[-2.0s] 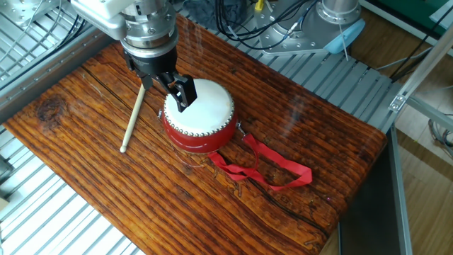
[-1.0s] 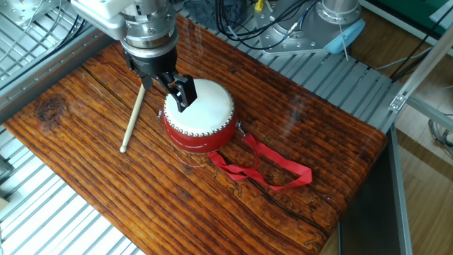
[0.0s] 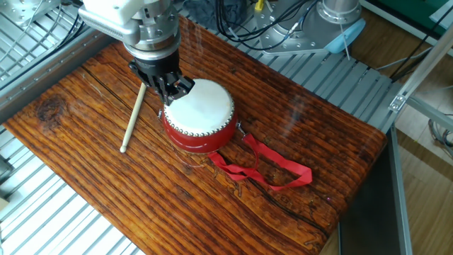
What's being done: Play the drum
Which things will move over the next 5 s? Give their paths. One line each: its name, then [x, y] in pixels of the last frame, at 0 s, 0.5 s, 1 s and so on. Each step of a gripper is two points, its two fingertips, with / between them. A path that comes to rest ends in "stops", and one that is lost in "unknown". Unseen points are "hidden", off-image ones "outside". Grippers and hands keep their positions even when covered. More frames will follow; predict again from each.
gripper: [167, 99]/[166, 99] [167, 98]/[167, 98] [168, 97]/[167, 97] [163, 91]/[163, 91] [156, 82]/[155, 82] [155, 79]/[154, 79] [154, 80]/[154, 80] [146, 84]/[146, 84] [139, 88]/[139, 89] stops

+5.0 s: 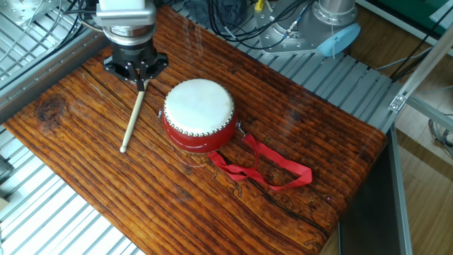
gripper: [141, 87]/[141, 88] [138, 86]/[138, 86] [140, 84]/[135, 85] [137, 89]/[128, 90] [138, 93]/[126, 93] [141, 96]/[125, 96] [147, 94]/[131, 95] [148, 92]/[133, 94] [143, 90]/[129, 92] [147, 95]/[132, 97] [147, 96]/[133, 98]

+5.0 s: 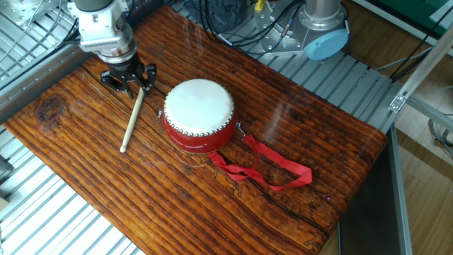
wooden drumstick: [134, 115] [134, 115] [131, 116] [136, 116] [135, 117] [134, 114] [132, 112] [126, 108] [120, 101] [123, 100] [136, 95]
gripper: [147, 96]/[133, 98] [146, 97]/[133, 99] [143, 99]/[132, 101] [140, 102]/[133, 103] [136, 103]/[135, 103] [135, 100]/[134, 100] [131, 97]/[130, 97] [124, 93]/[124, 93] [114, 84]/[114, 84] [111, 80]/[110, 80] [122, 79]/[121, 79]

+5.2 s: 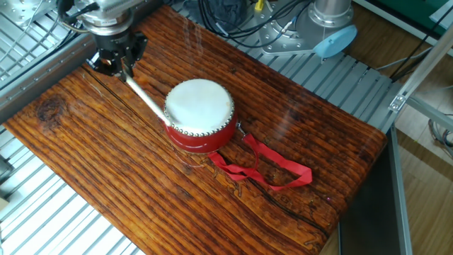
wooden drumstick: [142, 93] [145, 90] [145, 89] [144, 91] [146, 90] [152, 86] [154, 84] [149, 83] [144, 81] [137, 80] [143, 82]
gripper: [126, 77]/[126, 77] [131, 73]/[131, 73] [133, 71]/[132, 72] [128, 73]/[128, 73] [128, 73]/[127, 73] [131, 69]/[130, 69] [142, 70]/[142, 70] [151, 68]/[150, 68] [128, 65]/[128, 65] [118, 64]/[117, 64] [126, 65]/[126, 65]

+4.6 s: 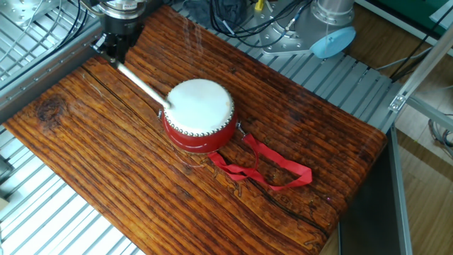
wooden drumstick: [137, 80] [144, 83] [145, 84] [145, 84] [145, 88] [146, 93] [147, 97] [146, 102] [145, 107] [145, 113] [145, 120]
gripper: [118, 64]/[117, 64] [126, 65]/[126, 65] [134, 66]/[134, 66] [140, 66]/[139, 66] [145, 68]/[145, 68] [149, 74]/[148, 74] [150, 80]/[150, 80] [151, 86]/[151, 86] [153, 91]/[153, 91] [154, 96]/[154, 95] [158, 98]/[147, 96]

